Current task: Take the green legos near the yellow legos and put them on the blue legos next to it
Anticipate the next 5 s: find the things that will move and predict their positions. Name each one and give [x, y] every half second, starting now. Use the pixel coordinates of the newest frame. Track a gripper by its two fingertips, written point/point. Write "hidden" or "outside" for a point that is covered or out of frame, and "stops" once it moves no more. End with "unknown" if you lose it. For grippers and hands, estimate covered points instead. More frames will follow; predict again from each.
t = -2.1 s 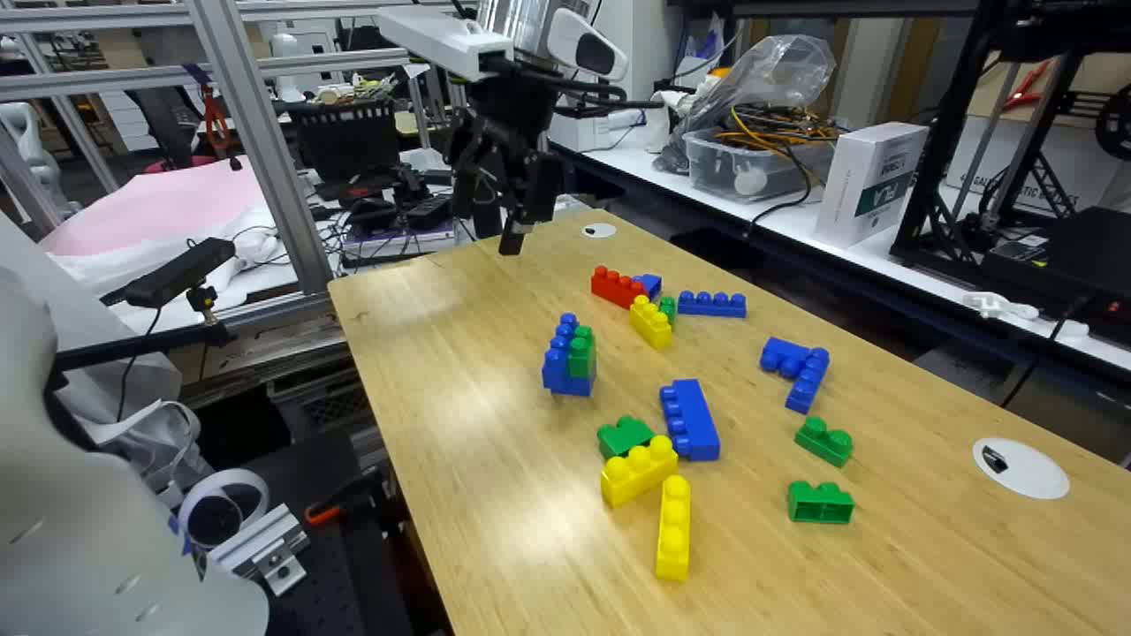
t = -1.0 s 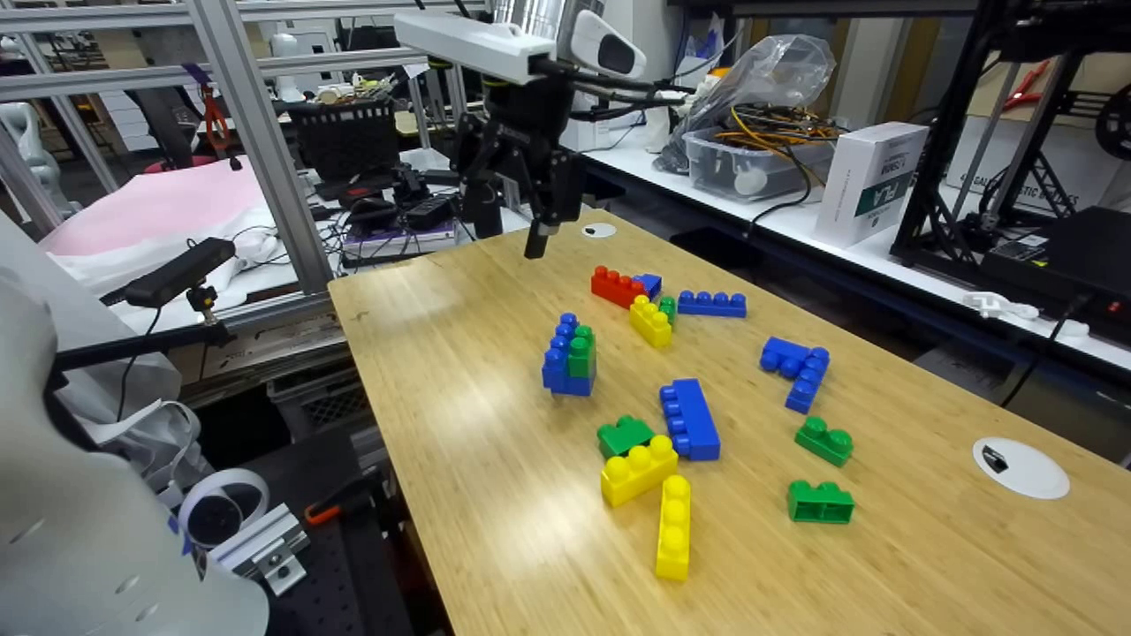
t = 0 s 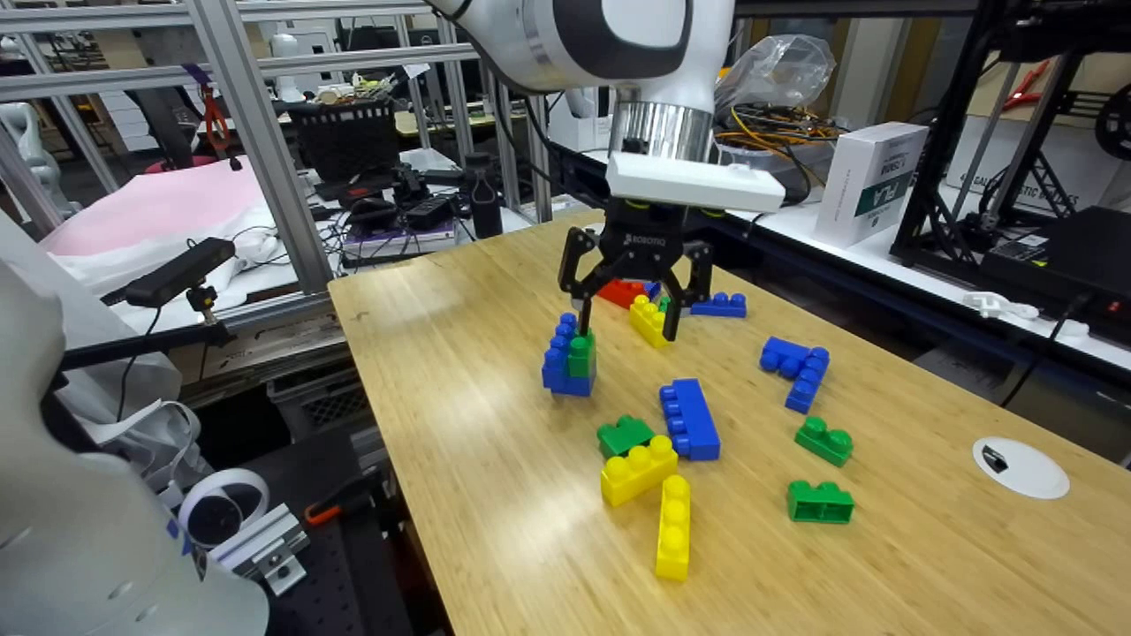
gripper: [667, 336]/[588, 333] [672, 360]/[600, 363] [671, 359]/[599, 362] [665, 341]/[602, 344] [654, 372]/[595, 373] [650, 387]/[594, 395] [644, 399]/[590, 413] [641, 409]/[587, 427] [645, 411]/[592, 432] stops

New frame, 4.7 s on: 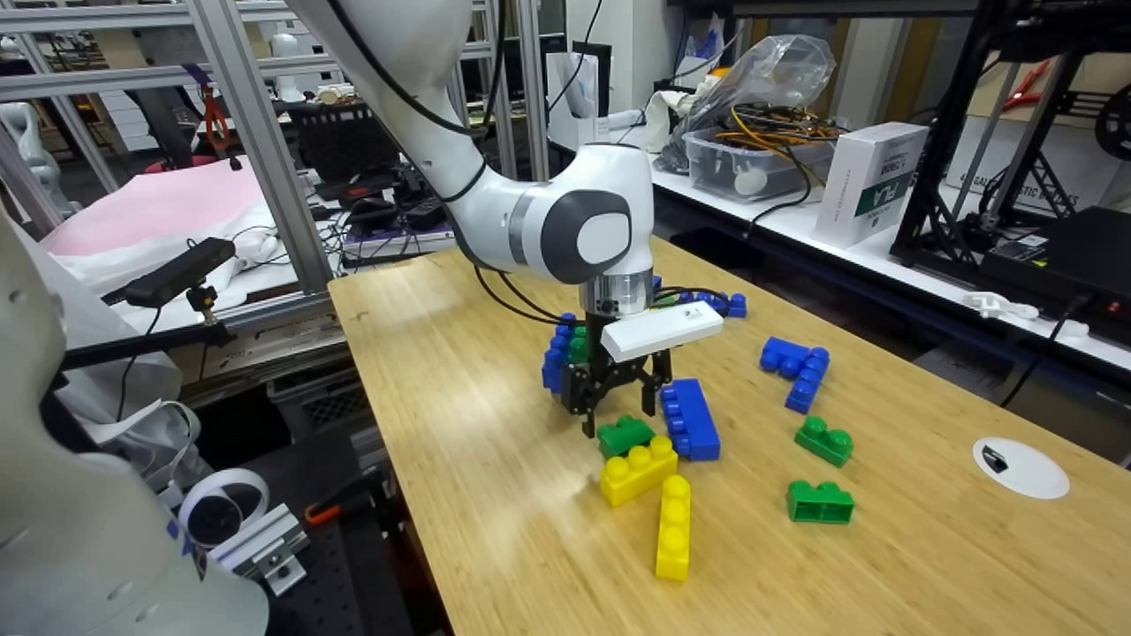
green lego brick: [626, 436] [626, 436] [626, 436] [628, 436] [632, 435] [633, 404] [629, 339] [612, 299] [587, 277] [569, 294] hidden
gripper: [645, 412]/[592, 433] [644, 418]/[591, 438] [646, 419]/[594, 439] [652, 422]/[600, 442] [649, 428]/[611, 443] [659, 414]/[621, 430] [659, 332]/[624, 350] [620, 283]/[590, 301] [605, 274]/[565, 282] [593, 296]/[548, 291] [565, 307]/[524, 293]

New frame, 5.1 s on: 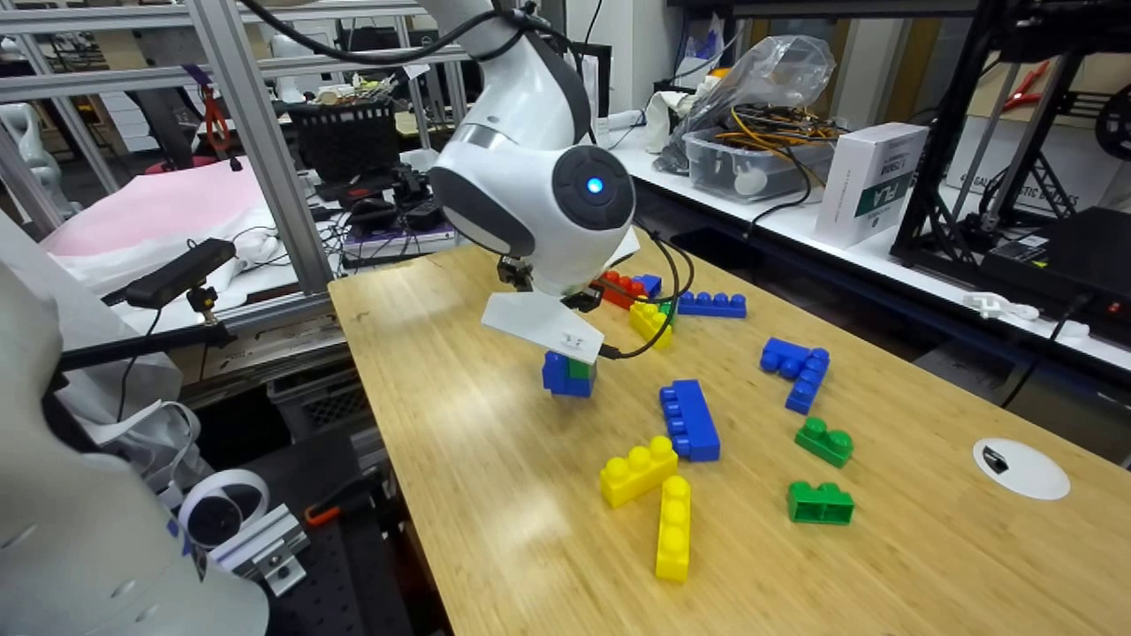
green lego brick: hidden hidden [550, 344] [555, 332] [554, 326] [553, 320] [558, 301] [563, 282] [565, 270] hidden hidden
gripper: [562, 307]/[522, 293] [570, 311]/[530, 299] [561, 338]/[518, 333] [567, 322]/[522, 321] [567, 321]/[522, 321] [569, 310]/[524, 311] [586, 291]/[541, 294] [586, 270]/[540, 275] [583, 270]/[537, 274] [587, 291]/[542, 292] [588, 301]/[544, 300]

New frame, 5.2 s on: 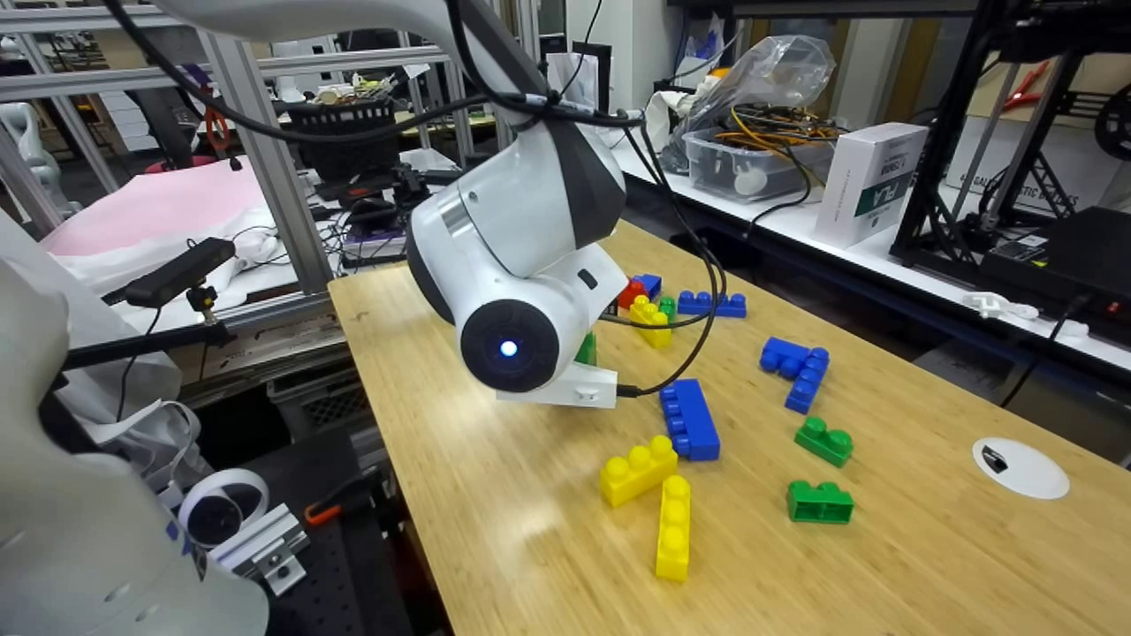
gripper: [588, 304]/[544, 303] [588, 306]/[545, 303] [586, 312]/[544, 308] [585, 313]/[544, 309] [588, 304]/[547, 301] [594, 308]/[553, 303] [591, 322]/[550, 316] [590, 327]/[550, 320] [600, 331]/[559, 323] [610, 329]/[569, 322] [613, 326]/[573, 321]

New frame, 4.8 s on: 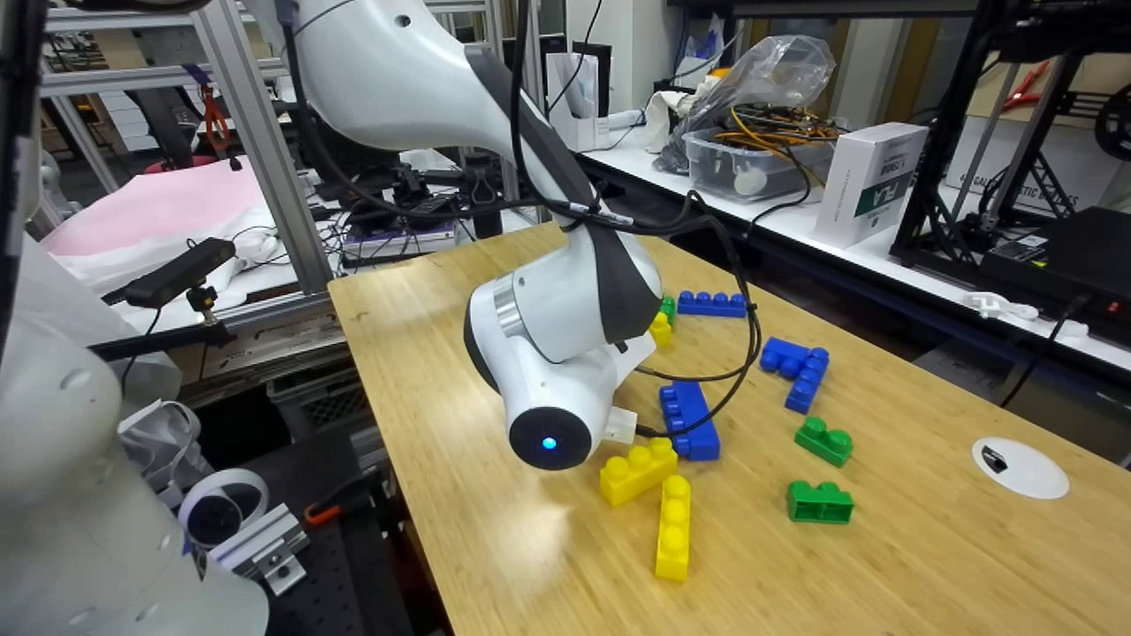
gripper: [615, 326]/[575, 320] [602, 331]/[560, 326] [585, 358]/[531, 355] [585, 347]/[531, 346] [577, 316]/[520, 323] [576, 292]/[518, 303] [600, 266]/[538, 277] [613, 240]/[548, 250] [633, 225]/[566, 235] [664, 203]/[596, 214] [697, 201]/[626, 209]

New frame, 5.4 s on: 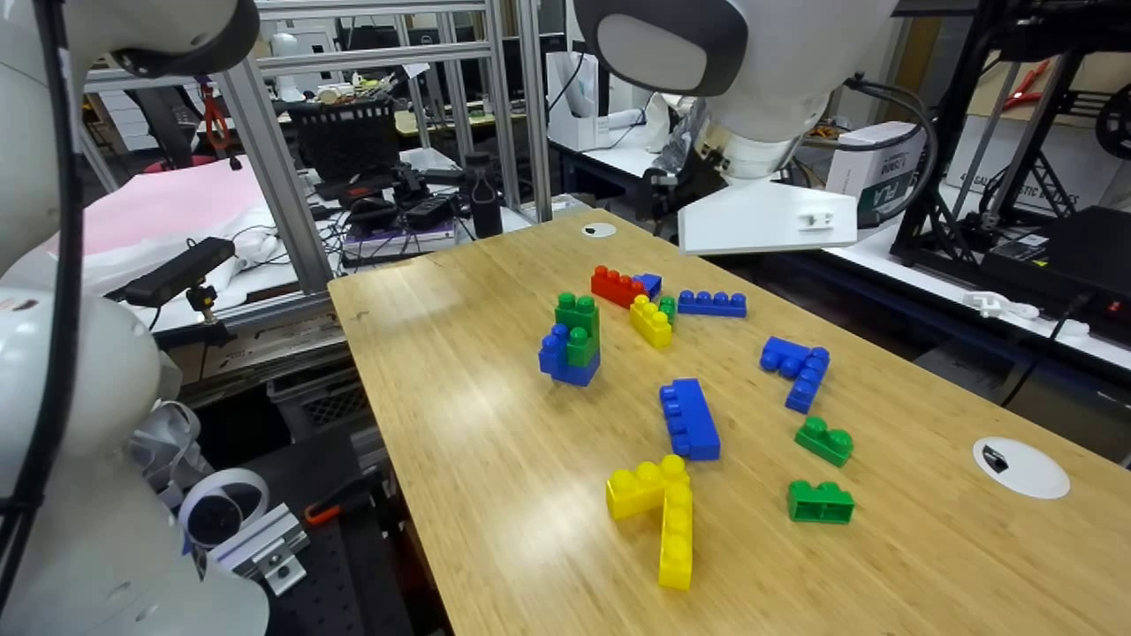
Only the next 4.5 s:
gripper: [732, 229]/[658, 233] [754, 285]/[681, 289] [738, 321]/[671, 327] [704, 330]/[646, 339] [651, 347]/[602, 362] [627, 322]/[575, 342] [636, 290]/[574, 299] [661, 298]/[596, 296] [640, 309]/[580, 296] [652, 322]/[595, 301]

